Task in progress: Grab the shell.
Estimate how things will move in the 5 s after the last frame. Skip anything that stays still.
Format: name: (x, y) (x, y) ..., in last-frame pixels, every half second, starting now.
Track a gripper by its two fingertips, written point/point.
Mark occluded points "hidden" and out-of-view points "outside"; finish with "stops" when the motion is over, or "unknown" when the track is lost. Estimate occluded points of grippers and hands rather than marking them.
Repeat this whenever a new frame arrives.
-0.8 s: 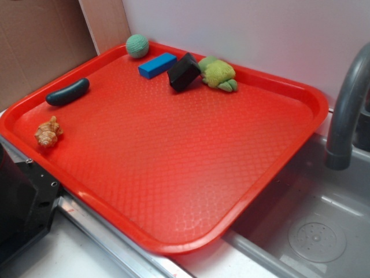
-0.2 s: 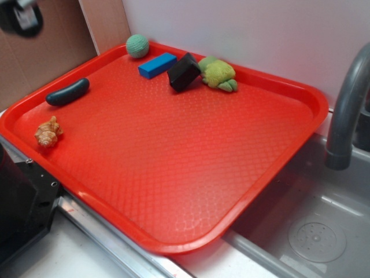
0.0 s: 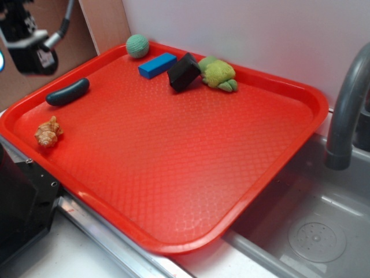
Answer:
tan spiral seashell: (49, 133) (49, 133) (49, 133) (57, 131) (62, 131) (63, 131) (63, 131) (63, 131) (63, 131) hidden hidden
robot's right gripper: outside/(42, 68) (2, 85)/(48, 82) (19, 113)/(60, 118) (47, 128)/(80, 138) (69, 121)/(95, 131) (60, 100)/(73, 104) (49, 84)/(67, 90) (58, 109)/(87, 121) (46, 137)/(73, 151) (63, 135)/(81, 147) (80, 86)/(102, 96)

